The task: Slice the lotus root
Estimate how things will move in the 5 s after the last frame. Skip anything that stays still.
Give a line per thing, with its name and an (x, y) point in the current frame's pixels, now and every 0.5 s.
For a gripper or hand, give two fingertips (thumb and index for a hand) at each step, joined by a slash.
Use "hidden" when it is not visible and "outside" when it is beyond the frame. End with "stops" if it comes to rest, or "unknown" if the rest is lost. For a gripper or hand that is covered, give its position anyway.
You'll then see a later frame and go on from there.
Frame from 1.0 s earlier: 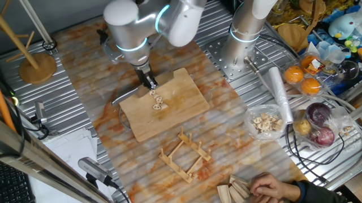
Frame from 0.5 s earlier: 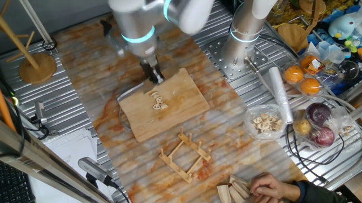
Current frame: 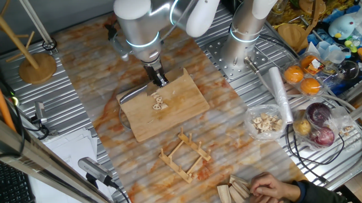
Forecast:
steel kitchen knife: (153, 87) (153, 87) (155, 87) (158, 87) (157, 89) (158, 90) (158, 89) (158, 90) (159, 92) (161, 96) (165, 117)
human hand on the right: (257, 190)/(251, 190) (257, 190)/(251, 190) (257, 190)/(251, 190) (256, 188)/(250, 188) (228, 160)/(222, 156) (176, 112)/(166, 100) (183, 111)/(177, 103) (250, 158)/(247, 154) (259, 172)/(257, 170) (257, 173)/(254, 171) (257, 173)/(254, 171)
gripper: (159, 87)/(159, 87) (159, 88)/(159, 88) (162, 89)/(162, 88) (166, 90)/(165, 89) (166, 89)/(166, 89) (166, 90)/(165, 89) (166, 89)/(166, 89) (166, 90)/(165, 89) (166, 90)/(165, 89) (167, 94)/(167, 94) (172, 112)/(172, 112)

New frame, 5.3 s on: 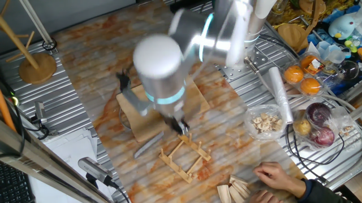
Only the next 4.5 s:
steel kitchen knife: (169, 131) (171, 143) (170, 144) (169, 146) (169, 148) (170, 150) (170, 152) stops
gripper: (177, 130)/(177, 129) (178, 141)/(178, 141) (177, 141)/(177, 141) (177, 143)/(177, 143) (176, 145)/(176, 145) (176, 148)/(175, 147) (176, 148)/(175, 147) (178, 150)/(171, 144) (180, 136)/(168, 126) (176, 107)/(170, 102)

